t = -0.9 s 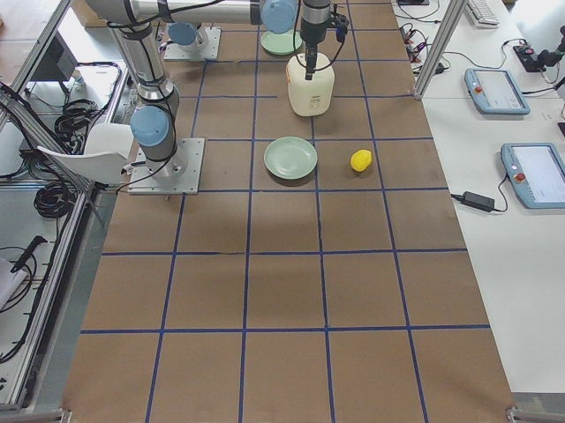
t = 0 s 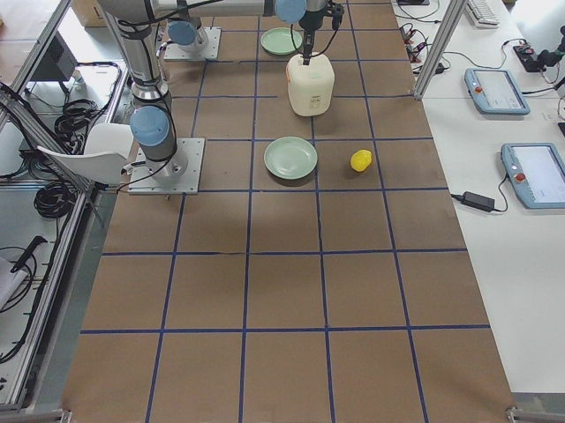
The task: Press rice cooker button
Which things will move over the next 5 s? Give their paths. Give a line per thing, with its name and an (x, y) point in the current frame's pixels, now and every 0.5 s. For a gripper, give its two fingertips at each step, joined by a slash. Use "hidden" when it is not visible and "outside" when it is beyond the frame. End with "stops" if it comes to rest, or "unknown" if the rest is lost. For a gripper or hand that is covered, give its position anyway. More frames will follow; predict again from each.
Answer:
cream rice cooker: (311, 85) (311, 85) (311, 85) (311, 85) (311, 85) (311, 84) (311, 82) (310, 75) stops
black robot gripper: (306, 64)/(306, 63) (313, 67)/(313, 66) (319, 70)/(319, 69) (318, 72)/(318, 72) (317, 75)/(317, 74) (317, 72)/(317, 71) (320, 59)/(320, 58) (320, 56)/(320, 55) (314, 60)/(314, 59) (311, 66)/(311, 65) (314, 70)/(314, 69)

